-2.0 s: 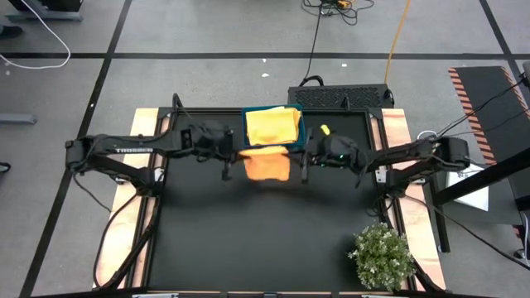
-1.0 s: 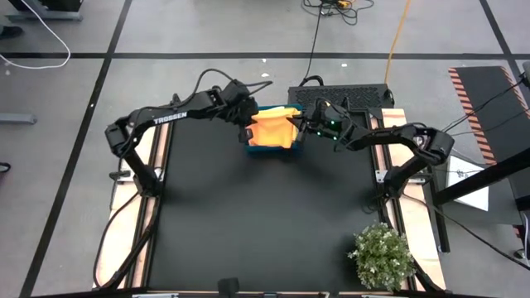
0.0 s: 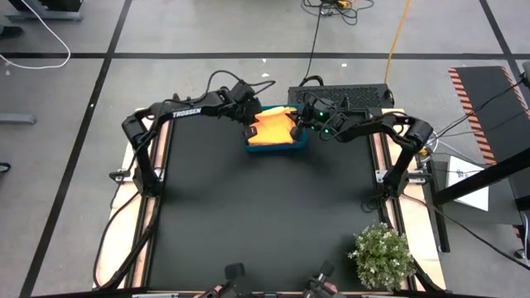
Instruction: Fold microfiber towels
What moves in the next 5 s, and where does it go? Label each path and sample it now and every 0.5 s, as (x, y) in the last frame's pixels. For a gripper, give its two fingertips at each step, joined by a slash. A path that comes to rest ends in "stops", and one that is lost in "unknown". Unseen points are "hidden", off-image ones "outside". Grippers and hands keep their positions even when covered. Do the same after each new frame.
left gripper: (259, 122)/(260, 119) (256, 122)/(263, 112) (260, 121)/(262, 110) (263, 120)/(262, 108) (237, 132)/(237, 128) (208, 159)/(208, 158) (196, 166)/(196, 165) (209, 175)/(209, 174) stops
right gripper: (285, 114)/(287, 113) (288, 113)/(292, 108) (287, 116)/(290, 109) (286, 118)/(288, 111) (314, 137)/(315, 130) (330, 158)/(330, 155) (327, 170)/(328, 167) stops

